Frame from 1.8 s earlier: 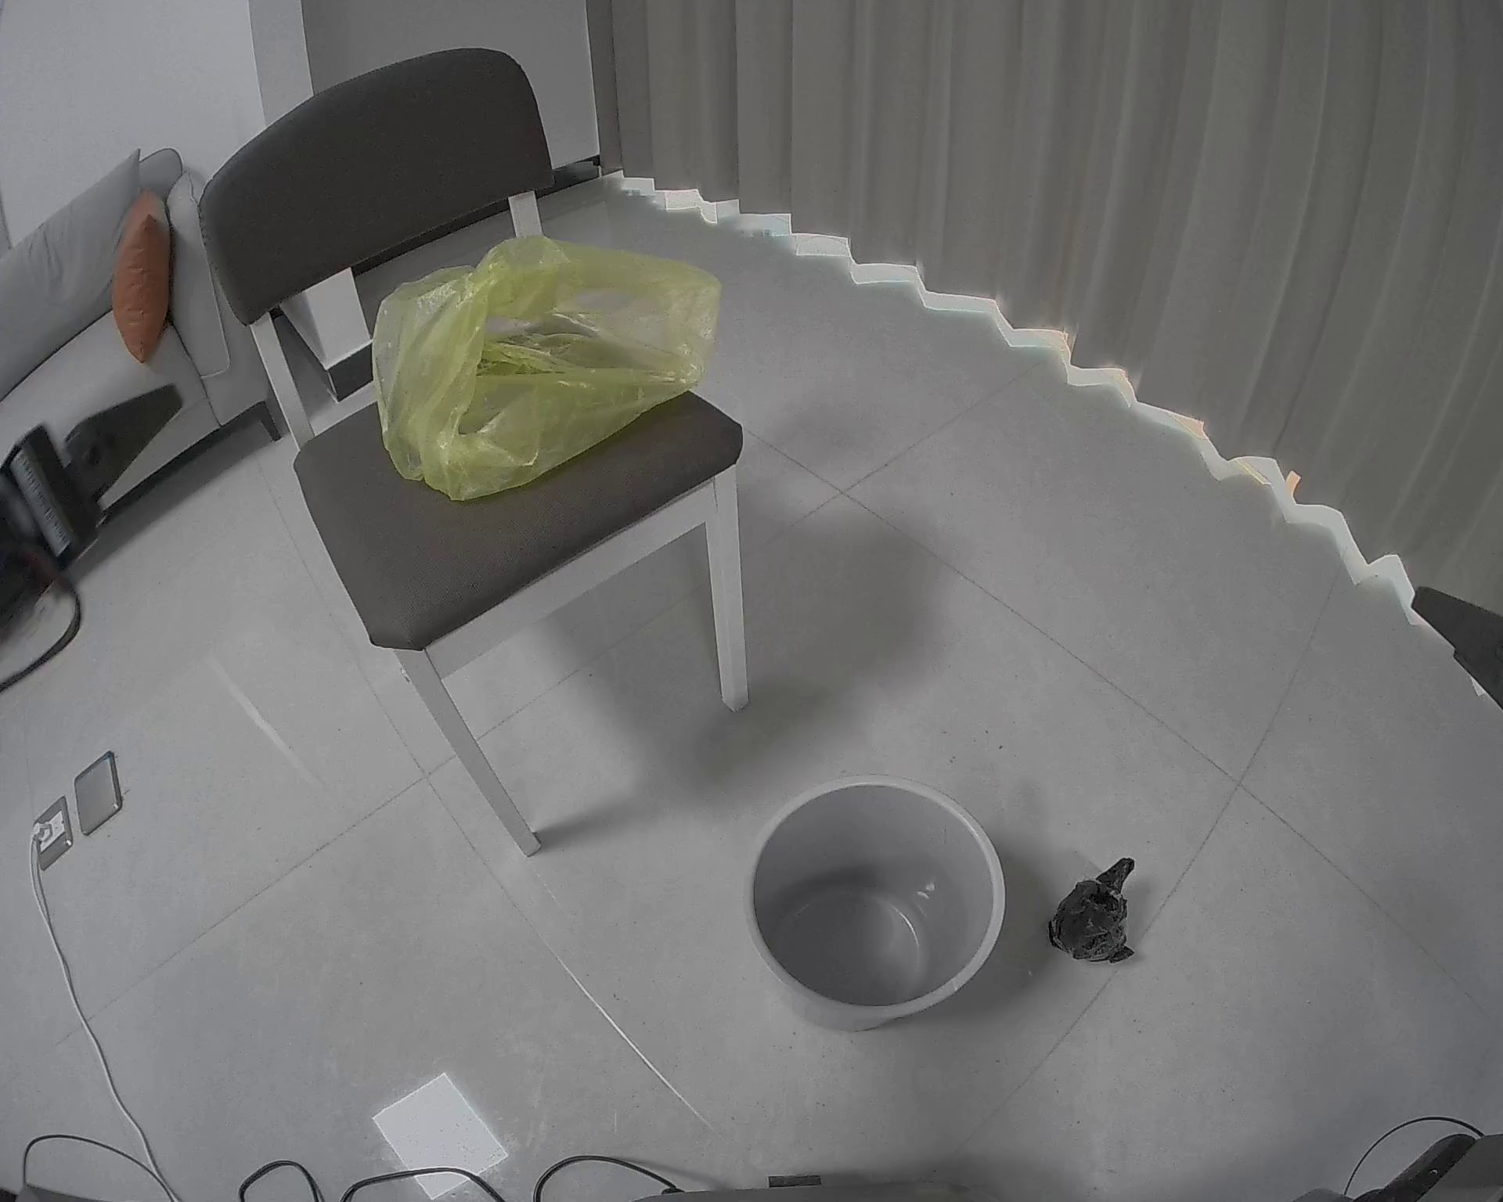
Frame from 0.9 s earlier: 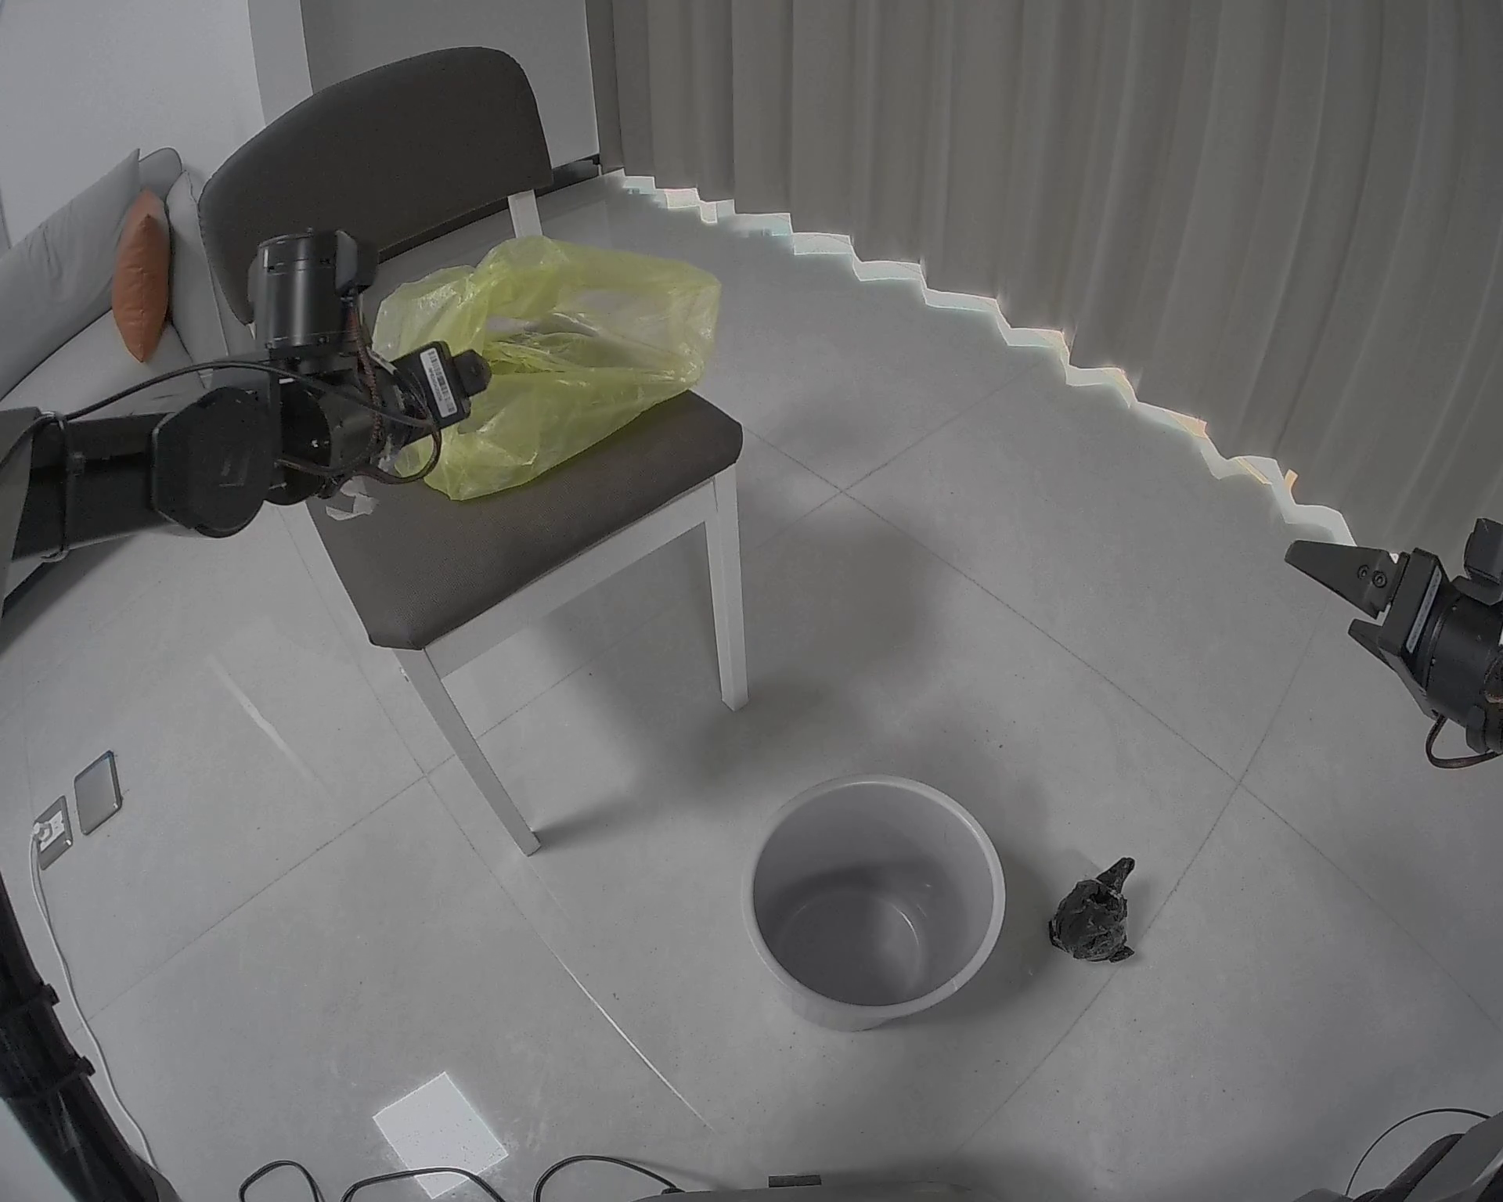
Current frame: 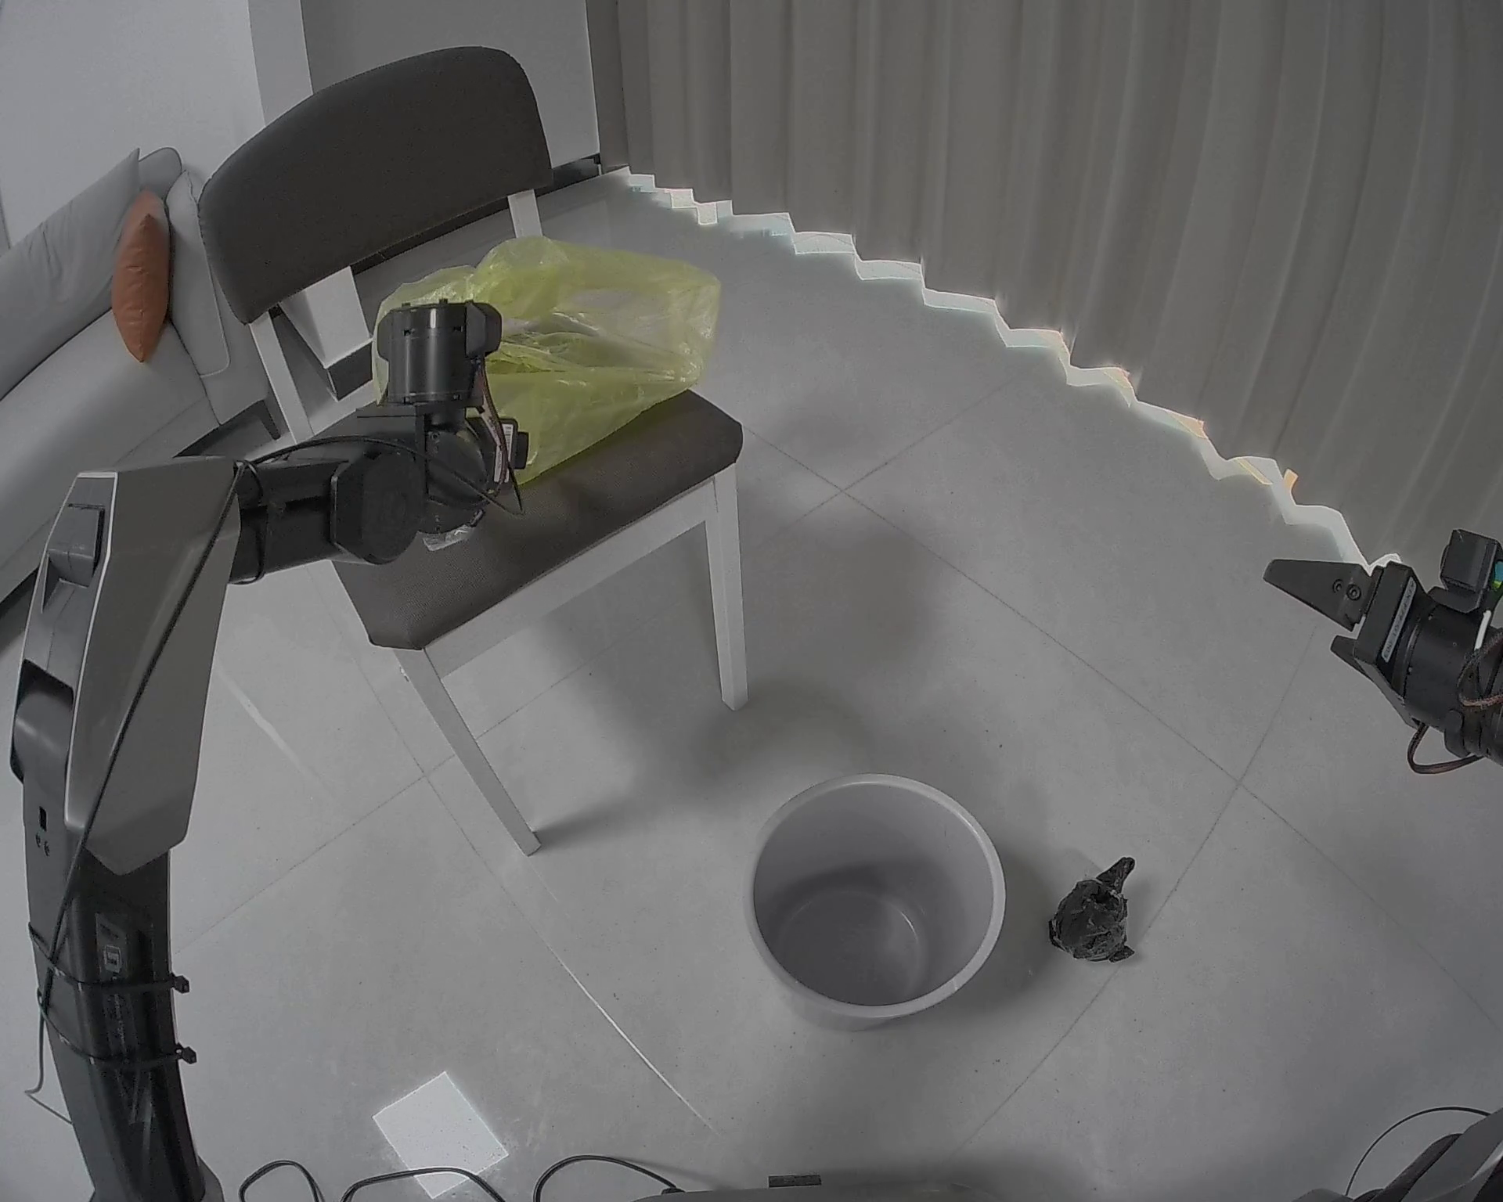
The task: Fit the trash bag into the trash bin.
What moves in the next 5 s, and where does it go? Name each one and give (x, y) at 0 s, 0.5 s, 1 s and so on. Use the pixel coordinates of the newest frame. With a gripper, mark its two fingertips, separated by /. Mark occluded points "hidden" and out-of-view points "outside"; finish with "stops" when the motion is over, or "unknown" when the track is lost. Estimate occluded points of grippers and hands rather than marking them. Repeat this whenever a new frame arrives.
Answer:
yellow trash bag: (538, 362) (538, 362) (536, 366) (549, 340) (526, 310) (559, 547) (689, 605) (781, 621) (786, 607) (732, 600) (705, 560)
robot's left gripper: (392, 439)/(503, 446) (370, 452)/(476, 458) (397, 461)/(411, 462) (408, 410)/(414, 410) (506, 245)/(514, 246) (580, 299)/(588, 302) (640, 398)/(648, 404) (674, 386)/(682, 395) (693, 371)/(701, 380) (657, 280)/(665, 287) (654, 205)/(662, 209)
robot's right gripper: (1273, 572)/(1336, 644) (1266, 582)/(1330, 652) (1261, 587)/(1326, 656) (1264, 584)/(1329, 652) (1272, 575)/(1331, 611) (1293, 550)/(1343, 584) (1192, 486)/(1264, 532) (1081, 490)/(1170, 531) (1050, 575)/(1142, 606) (988, 727)/(1081, 742) (948, 833)/(1044, 827)

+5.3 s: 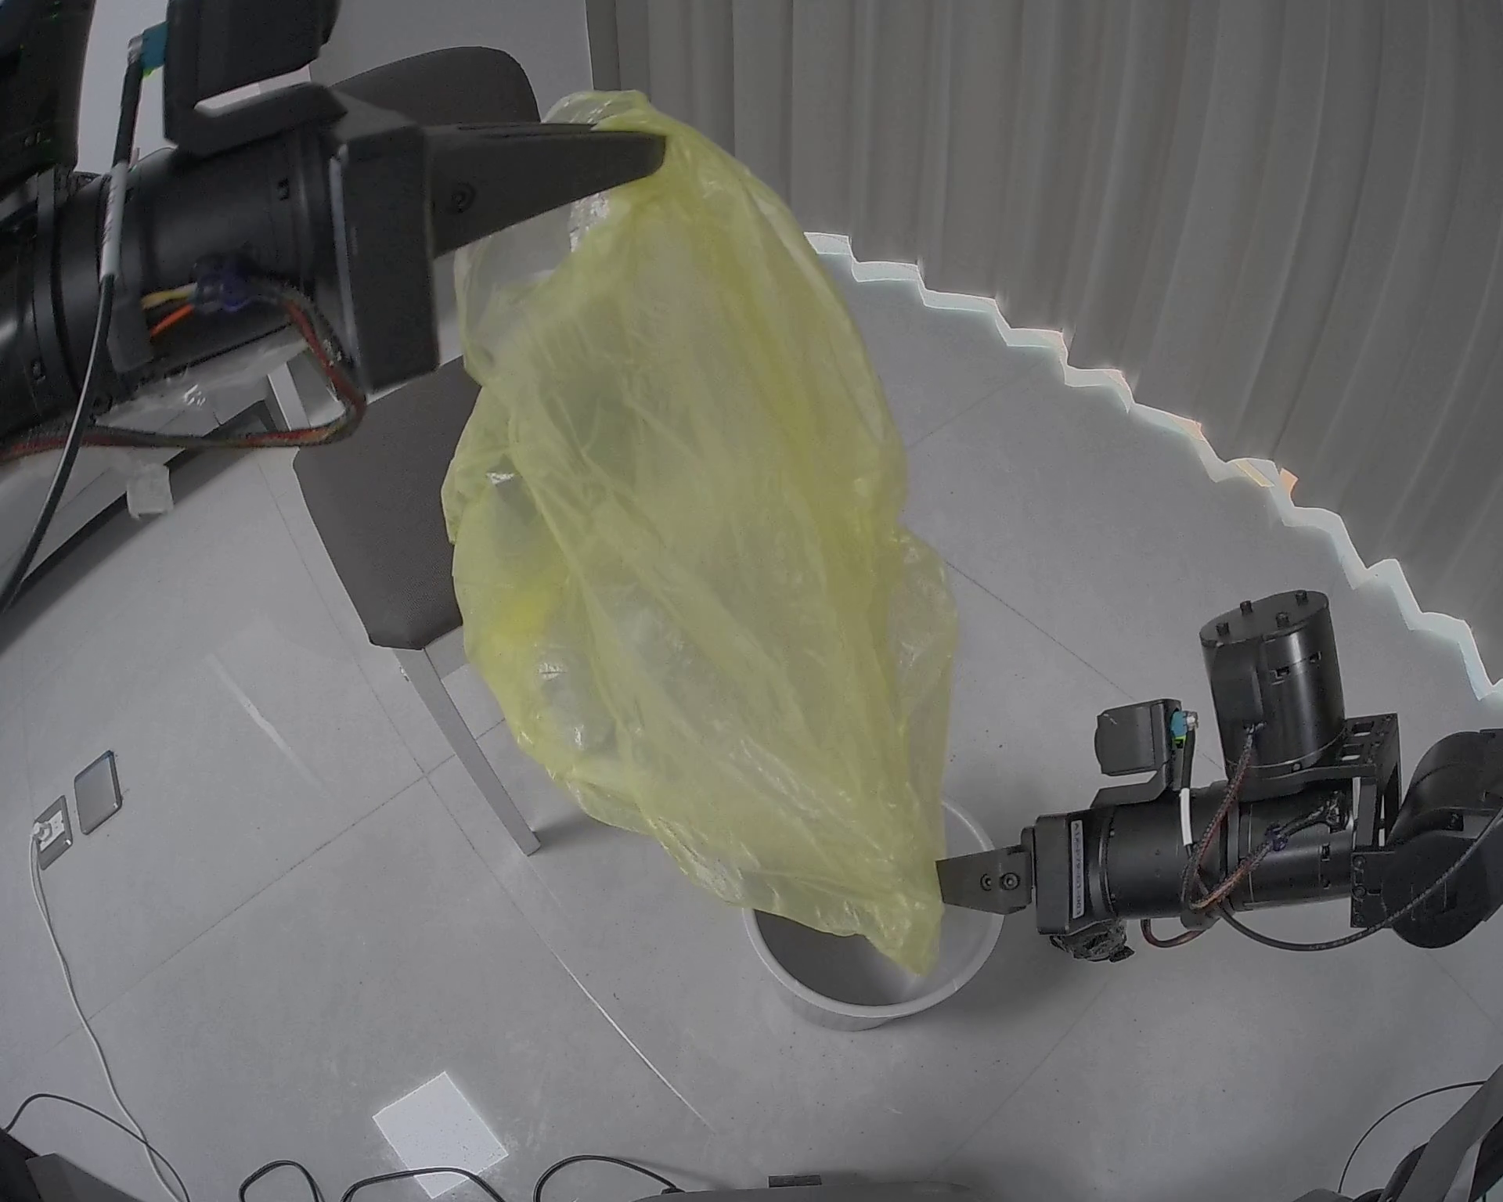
yellow trash bag: (702, 533) (722, 556) (741, 578) (761, 601) (836, 685) (912, 769) (931, 824) (921, 862) (918, 901) (914, 941) (903, 929)
robot's left gripper: (656, 157)/(665, 161) (672, 133)/(681, 137) (657, 131)/(666, 134) (628, 243)/(637, 244) (687, 496)/(696, 496) (749, 633)/(757, 633) (754, 732)/(760, 732) (742, 830)/(748, 831) (716, 839)/(722, 839) (692, 875)/(698, 876) (689, 923)/(694, 924)
robot's right gripper: (900, 877)/(1003, 860) (836, 880)/(946, 855) (808, 918)/(882, 898) (940, 873)/(945, 872) (1114, 861)/(1118, 861) (1122, 876)/(1126, 875) (1073, 872)/(1077, 871) (1069, 925)/(1073, 924) (1093, 971)/(1097, 970) (1097, 985)/(1101, 984) (1080, 1005)/(1084, 1003)

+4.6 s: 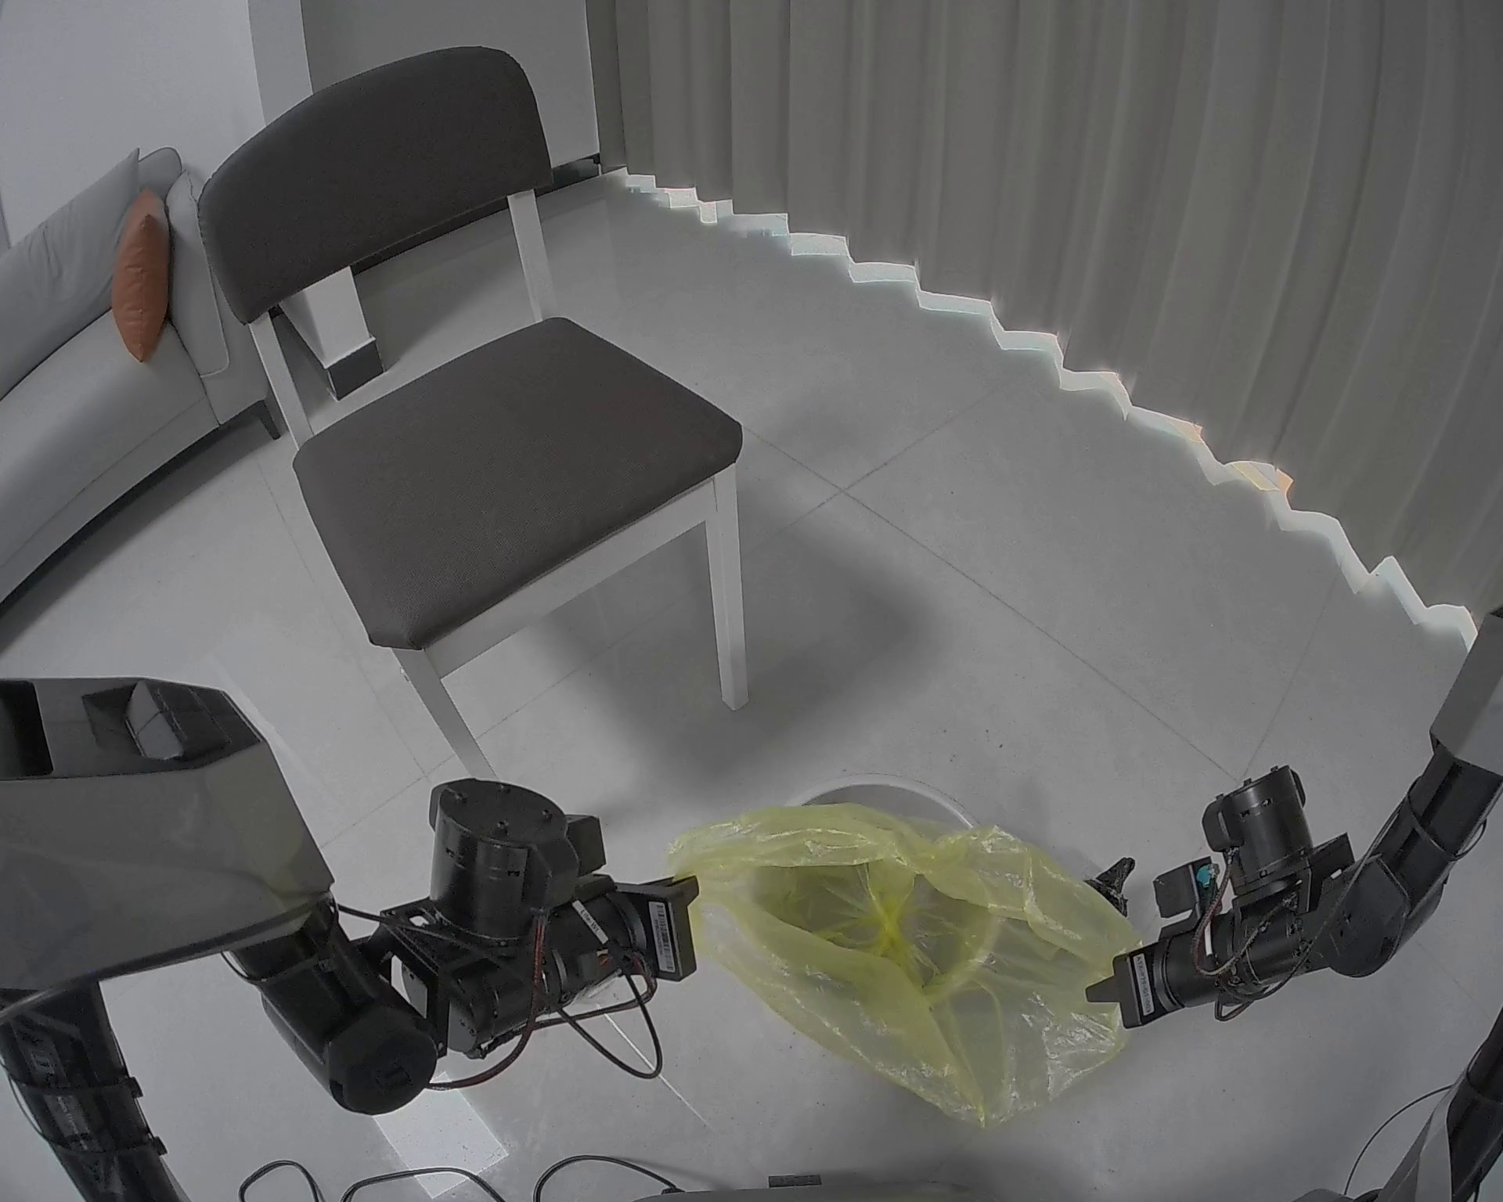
yellow trash bag: (914, 948) (900, 924) (891, 907) (890, 930) (895, 969) (892, 959) (884, 938) (876, 917) (873, 902) stops
robot's left gripper: (689, 890)/(695, 890) (693, 917)/(699, 917) (667, 845)/(672, 845) (655, 894)/(660, 894) (637, 961)/(643, 962) (656, 894)/(662, 894) (648, 835)/(653, 835) (641, 851)/(646, 851) (651, 832)/(656, 832) (601, 817)/(699, 811) (567, 796)/(668, 788)
robot's right gripper: (1092, 994)/(1095, 992) (1071, 989)/(1075, 987) (1054, 905)/(1058, 904) (1077, 955)/(1081, 954) (1112, 1015)/(1116, 1014) (1078, 951)/(1081, 950) (1052, 883)/(1056, 882) (1054, 890)/(1058, 889) (1034, 892)/(1118, 875) (960, 858)/(1053, 826) (906, 874)/(995, 826)

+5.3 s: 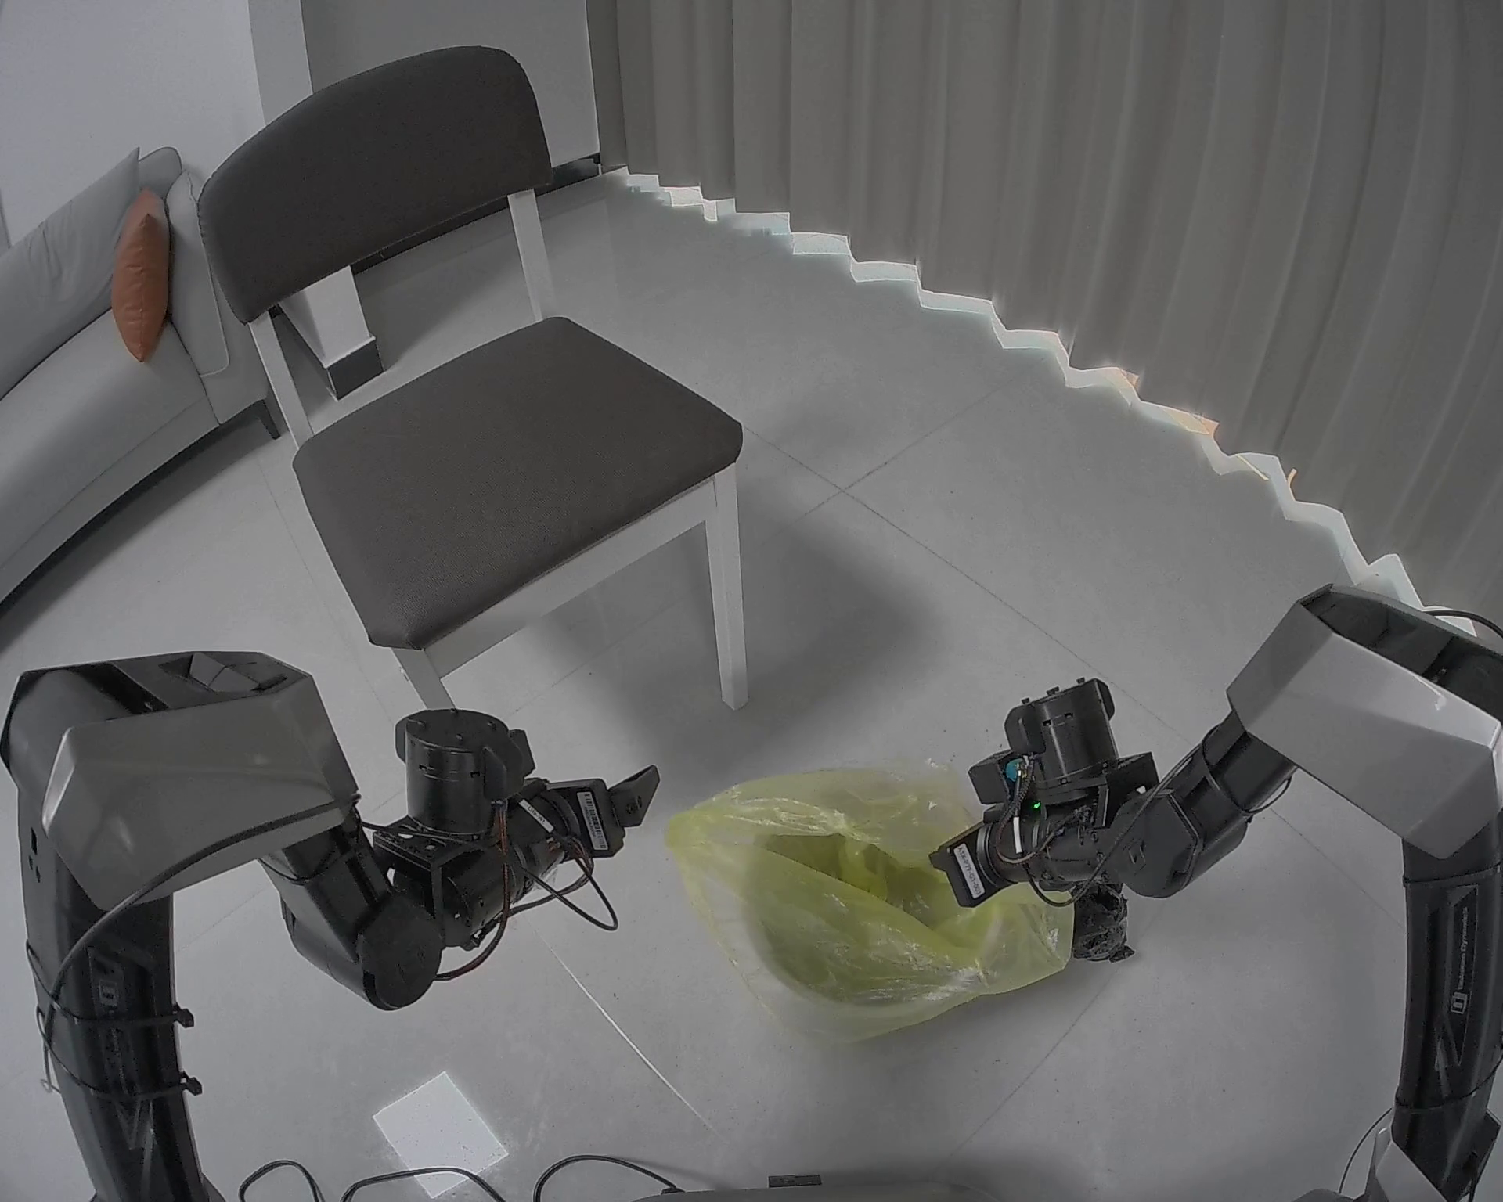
robot's left gripper: (551, 789)/(655, 781) (550, 775)/(656, 767) (544, 778)/(651, 771) (542, 779)/(648, 772) (533, 785)/(639, 778) (531, 786)/(636, 779) (529, 795)/(634, 789) (538, 805)/(642, 801) (547, 809)/(651, 806) (584, 811)/(690, 822) (654, 757)/(762, 771)
robot's right gripper: (936, 857)/(964, 841) (952, 768)/(956, 766) (938, 752)/(942, 750) (902, 761)/(990, 726) (902, 912)/(988, 853) (812, 972)/(892, 903) (798, 1018)/(801, 1015) (792, 1023)/(797, 1018) (755, 1048)/(836, 970) (851, 894)/(946, 829) (916, 802)/(1008, 749)

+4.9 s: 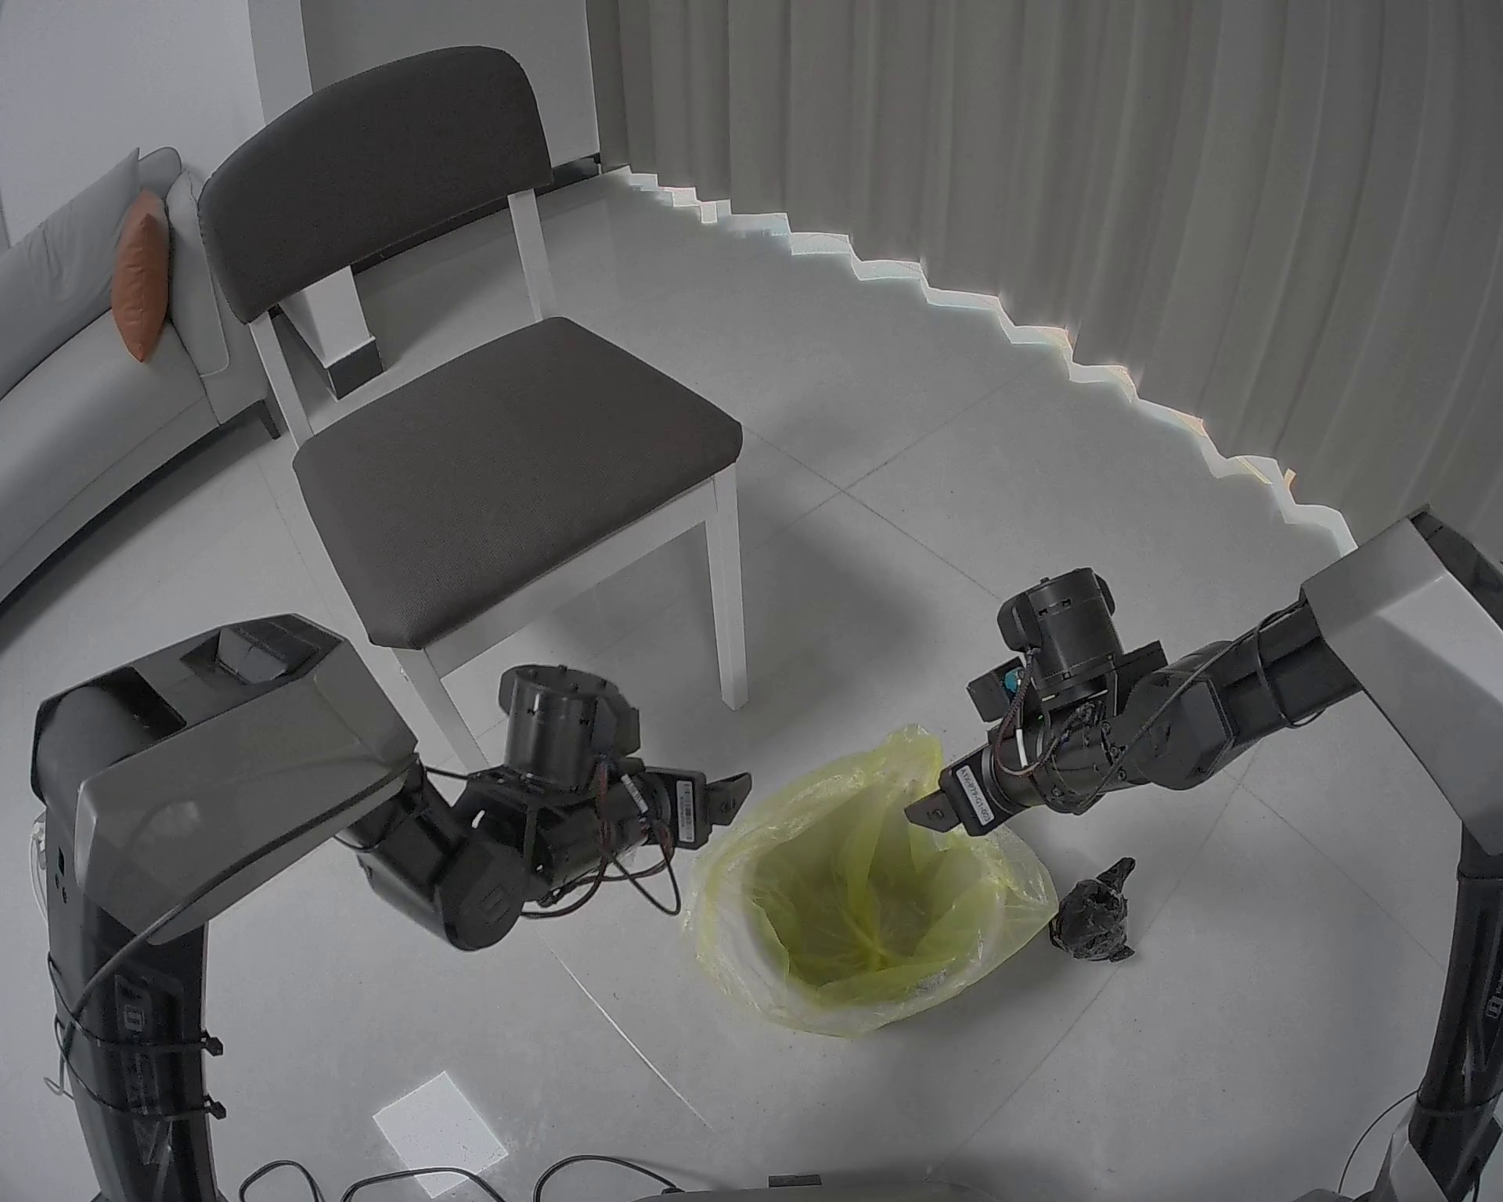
yellow trash bag: (869, 887) (869, 887) (867, 889) (864, 892) (864, 892) (864, 893) (864, 894) (864, 894) (803, 925) stops
gray round trash bin: (876, 901) (876, 901) (876, 901) (876, 901) (876, 901) (876, 901) (872, 902) (862, 904) (803, 930) stops
robot's left gripper: (637, 775)/(746, 788) (703, 760)/(810, 780) (710, 791)/(810, 813) (743, 798)/(748, 799) (716, 774)/(720, 775) (668, 743)/(673, 743) (652, 742)/(657, 742) (650, 752)/(655, 752) (670, 769)/(675, 769) (669, 830)/(674, 831) (676, 897)/(681, 899)
robot's right gripper: (914, 810)/(1006, 756) (917, 810)/(1004, 760) (926, 823)/(1012, 774) (935, 820)/(1021, 772) (944, 818)/(1030, 772) (932, 830)/(1016, 784) (992, 803)/(996, 801) (973, 823)/(977, 821) (926, 855)/(1006, 813) (949, 829)/(1034, 786) (963, 850)/(1049, 800)

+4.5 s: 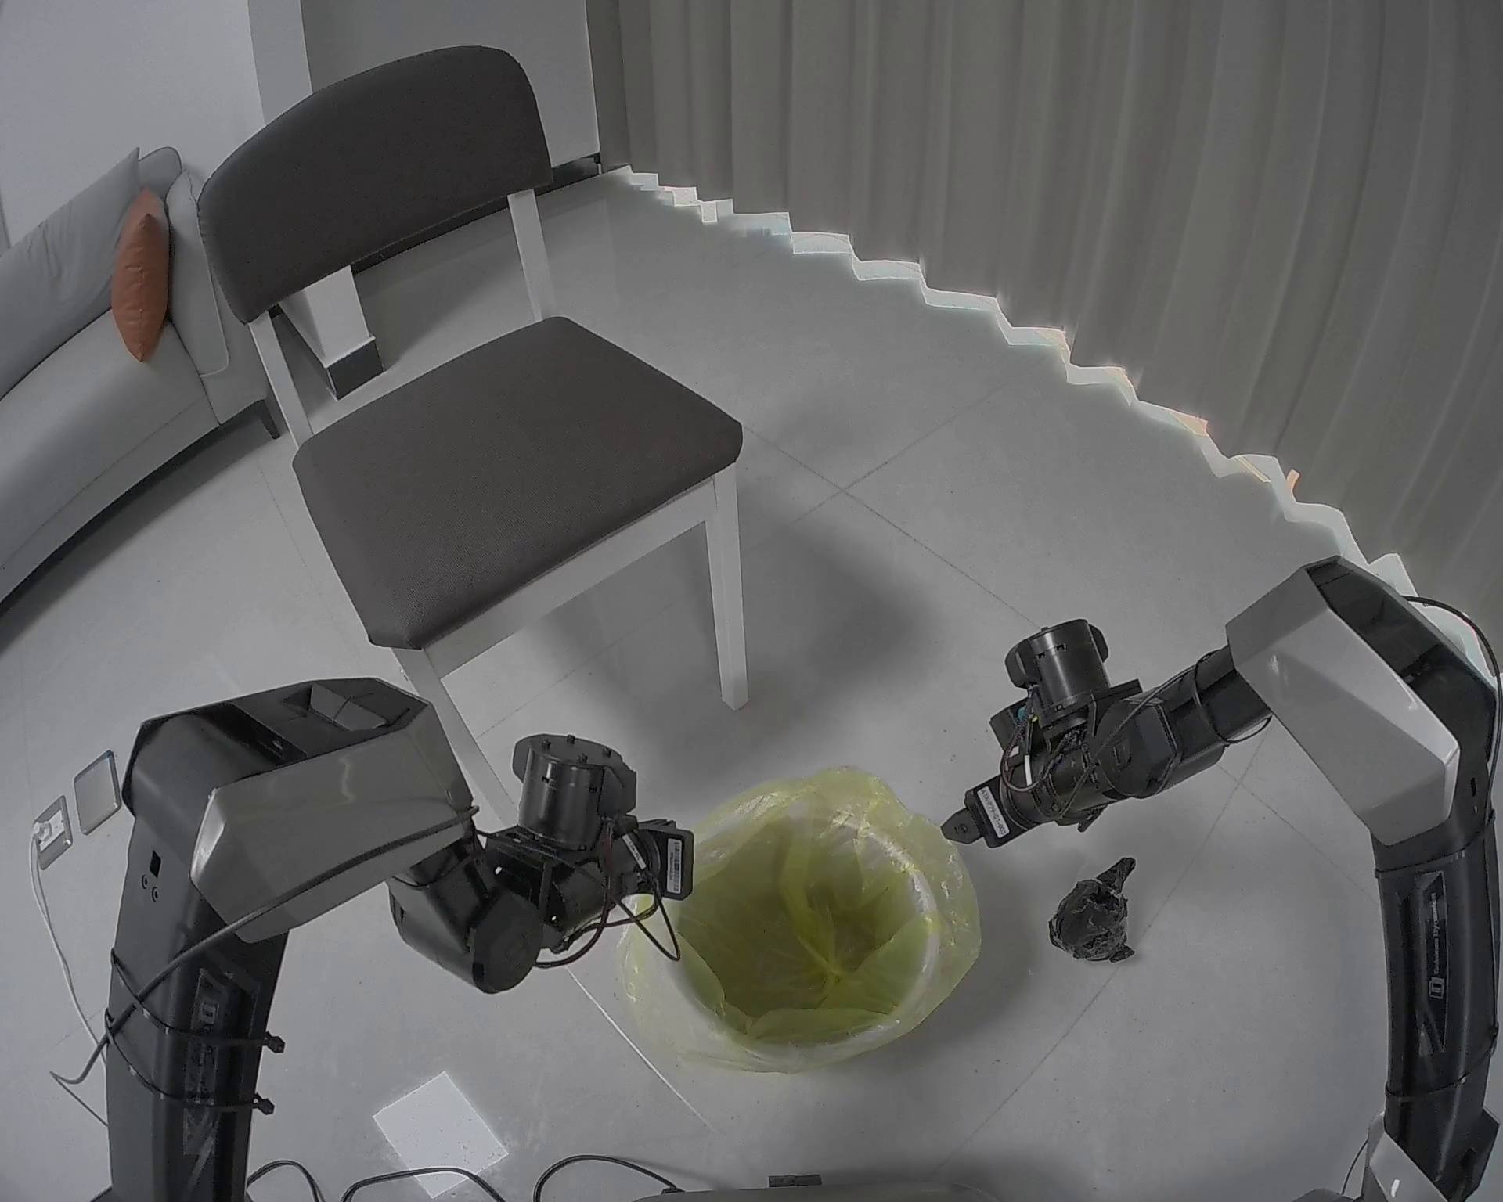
yellow trash bag: (801, 923) (802, 923) (802, 923) (803, 923) (810, 914) (810, 914) (806, 918) (804, 923) (805, 924) (801, 904) (794, 873)
gray round trash bin: (803, 932) (802, 933) (802, 934) (801, 934) (806, 934) (805, 934) (803, 936) (803, 938) (803, 936) (801, 919) (798, 894)
robot's left gripper: (669, 830)/(674, 831) (676, 897)/(681, 899) (622, 876)/(723, 904) (577, 863)/(673, 886) (596, 830)/(688, 849) (584, 821)/(678, 840) (575, 810)/(671, 829) (571, 823)/(667, 843) (578, 830)/(672, 852) (559, 790)/(657, 809) (545, 782)/(644, 803)
robot's right gripper: (949, 829)/(1034, 786) (963, 850)/(1049, 800) (965, 857)/(1052, 807) (966, 855)/(1052, 805) (980, 850)/(1066, 802) (929, 803)/(1020, 766) (865, 789)/(956, 756) (865, 807)/(953, 780) (879, 803)/(969, 774) (965, 775)/(1057, 752) (1008, 773)/(1098, 752)

